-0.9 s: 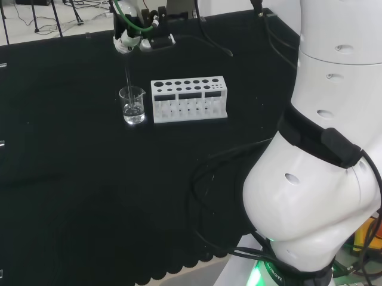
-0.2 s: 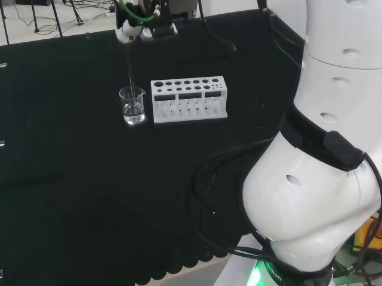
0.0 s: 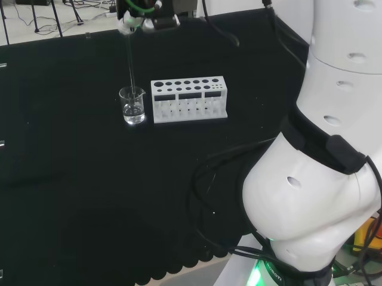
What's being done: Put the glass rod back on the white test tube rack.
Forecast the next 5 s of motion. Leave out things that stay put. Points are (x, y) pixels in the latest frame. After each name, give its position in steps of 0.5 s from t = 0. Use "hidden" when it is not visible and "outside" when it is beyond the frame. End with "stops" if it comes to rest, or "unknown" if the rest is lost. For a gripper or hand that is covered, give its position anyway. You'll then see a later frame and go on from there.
clear glass rod: (130, 60) (141, 41) (142, 38) (158, 34) (174, 36) (181, 39) (175, 42) (169, 45) (165, 47) stops
robot's hand: (115, 29) (127, 7) (129, 3) (135, 1) (171, 2) (169, 5) (159, 9) (156, 13) (151, 15) (152, 13) (152, 17)

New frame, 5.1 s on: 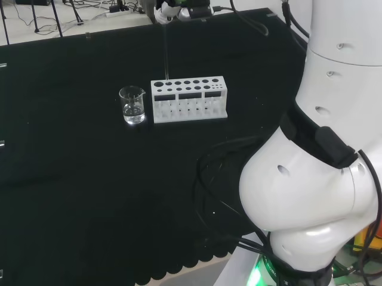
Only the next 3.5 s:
clear glass rod: (166, 50) (168, 56) (170, 62) (171, 68) (171, 72) (170, 75) (167, 76) (167, 76)
robot's hand: (152, 18) (156, 23) (159, 35) (161, 37) (158, 43) (159, 46) (159, 42) (162, 38)

